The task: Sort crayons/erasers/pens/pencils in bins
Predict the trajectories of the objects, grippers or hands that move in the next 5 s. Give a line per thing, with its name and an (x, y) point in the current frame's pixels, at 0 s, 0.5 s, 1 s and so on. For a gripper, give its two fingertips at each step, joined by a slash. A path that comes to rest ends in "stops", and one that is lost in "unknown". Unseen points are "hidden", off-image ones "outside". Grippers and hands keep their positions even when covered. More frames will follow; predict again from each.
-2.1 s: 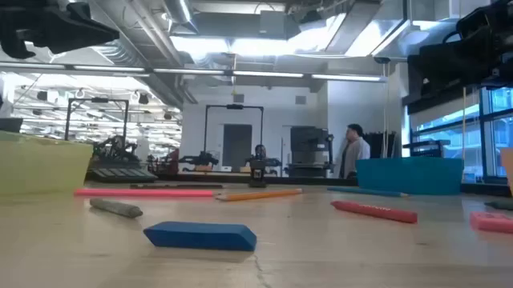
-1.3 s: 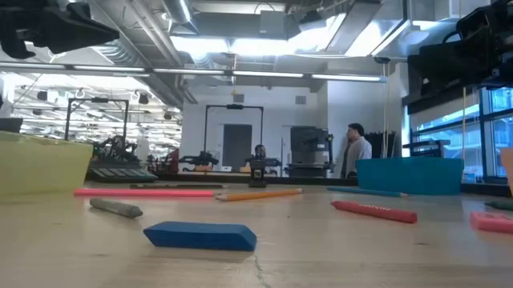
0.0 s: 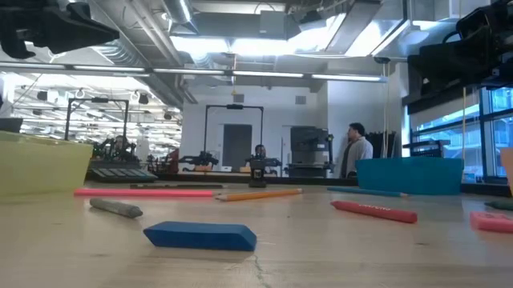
robot's left gripper: (119, 35)/(114, 37) (125, 35)/(122, 38) (126, 41)/(125, 48) (118, 23)/(114, 28) outside (124, 0)/outside outside (132, 5)/(132, 1) (168, 59)/(171, 56) (196, 108)/(201, 106) (208, 152)/(212, 152)
robot's right gripper: (420, 52)/(408, 60) (420, 47)/(409, 59) (409, 35)/(401, 47) (386, 65)/(386, 73) (385, 80)/(392, 85) (377, 115)/(385, 120) (355, 105)/(363, 110) (346, 129)/(353, 134) (335, 125)/(342, 132) (304, 109)/(311, 116) (298, 114)/(305, 118)

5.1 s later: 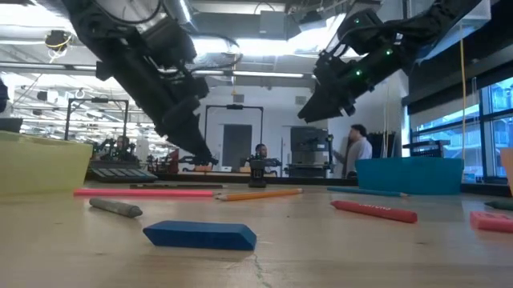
black pencil: (176, 186) (176, 186) (176, 186) (164, 174) (134, 142) (105, 111) (30, 106) hidden hidden hidden hidden
robot's left gripper: (206, 159)/(211, 159) (196, 181)/(201, 180) (185, 196)/(190, 197) (184, 196)/(187, 197) (186, 192)/(186, 192) (138, 130)/(138, 130) (48, 112)/(48, 112) (8, 137)/(12, 140) (53, 112)/(60, 115) (173, 133)/(176, 131) (165, 197)/(164, 198)
robot's right gripper: (298, 117)/(304, 121) (294, 116)/(300, 117) (296, 119)/(302, 121) (306, 136)/(311, 139) (309, 140)/(312, 144) (310, 140)/(313, 142) (310, 139)/(313, 142) (305, 129)/(308, 134) (305, 129)/(308, 134) (307, 133)/(310, 137) (309, 135)/(311, 138)

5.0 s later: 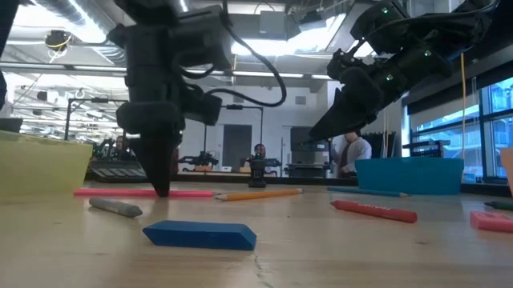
pink pencil: (145, 193) (115, 158) (86, 123) (56, 89) hidden hidden hidden hidden hidden hidden hidden
orange pencil: (259, 194) (259, 194) (259, 194) (259, 194) (259, 194) (259, 194) (259, 194) (259, 194) (254, 194) (236, 192) (214, 190)
robot's left gripper: (165, 197)/(164, 198) (157, 201)/(157, 201) (140, 162)/(140, 162) (69, 93)/(69, 93) (11, 132)/(13, 133) (5, 139)/(10, 143) (161, 103)/(168, 101) (285, 148)/(291, 145) (293, 191)/(299, 192) (285, 182)/(291, 184) (262, 176)/(268, 178)
robot's right gripper: (309, 135)/(311, 138) (310, 137)/(313, 140) (313, 141)/(315, 144) (318, 147)/(319, 149) (318, 148)/(321, 150) (317, 146)/(319, 149) (315, 143)/(318, 145) (349, 138)/(354, 135) stops

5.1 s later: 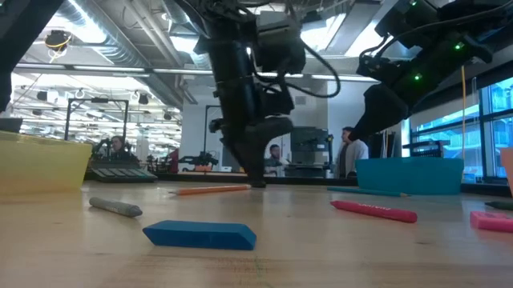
orange pencil: (210, 190) (191, 164) (173, 139) (154, 114) (54, 112) hidden hidden hidden hidden hidden hidden
robot's left gripper: (252, 176)/(258, 179) (220, 195)/(225, 198) (213, 192)/(214, 192) (168, 115)/(169, 115) (82, 100)/(82, 100) (28, 136)/(31, 139) (76, 112)/(84, 118) (255, 109)/(261, 107) (314, 145)/(317, 145) (337, 157)/(342, 160) (348, 155)/(349, 158)
robot's right gripper: (348, 139)/(353, 136) (347, 138)/(352, 135) (347, 138)/(352, 135) (345, 144)/(350, 141) (345, 157)/(350, 153) (341, 153)/(345, 150) (337, 150)/(342, 147) (348, 148)/(351, 144) (364, 127)/(369, 123) (381, 131)/(386, 125) (385, 115)/(390, 111)

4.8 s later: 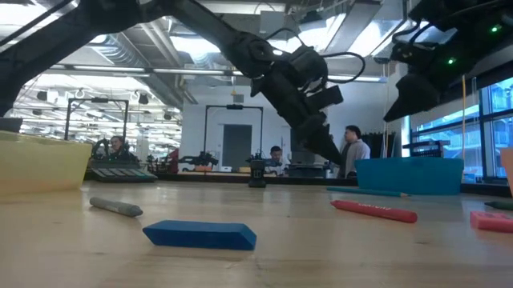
teal pencil: (368, 191) (368, 191) (368, 191) (367, 191) (366, 191) (323, 173) (269, 151) (211, 119) (140, 121) (68, 122) (26, 123)
robot's left gripper: (342, 159)/(343, 162) (348, 175)/(350, 178) (343, 193)/(346, 195) (335, 194)/(341, 193) (323, 200)/(328, 201) (324, 201)/(325, 201) (292, 178)/(293, 178) (182, 102)/(182, 102) (94, 50)/(94, 50) outside outside

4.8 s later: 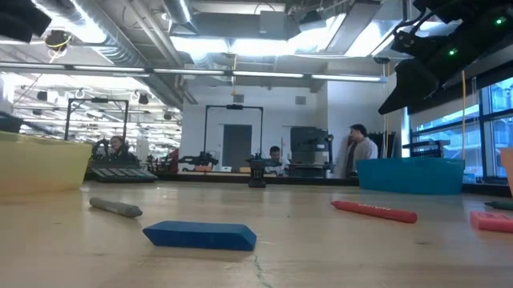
red crayon: (374, 211) (374, 211) (374, 211) (374, 211) (374, 211) (370, 210) (360, 207) (349, 189) (342, 131) stops
robot's left gripper: outside outside (26, 120)/(35, 121) (202, 125)/(207, 119) (327, 154)/(330, 151) (358, 205)/(358, 205) (346, 214)/(346, 215) (335, 190)/(335, 190) (335, 131)/(336, 131) stops
robot's right gripper: (379, 113)/(385, 111) (376, 110)/(382, 109) (361, 108)/(363, 110) (359, 127)/(359, 129) (360, 131)/(357, 134) (366, 134)/(362, 137) (366, 134)/(362, 137) (363, 128)/(359, 134) (368, 90)/(345, 106) (361, 129)/(346, 135) (356, 133)/(352, 134)

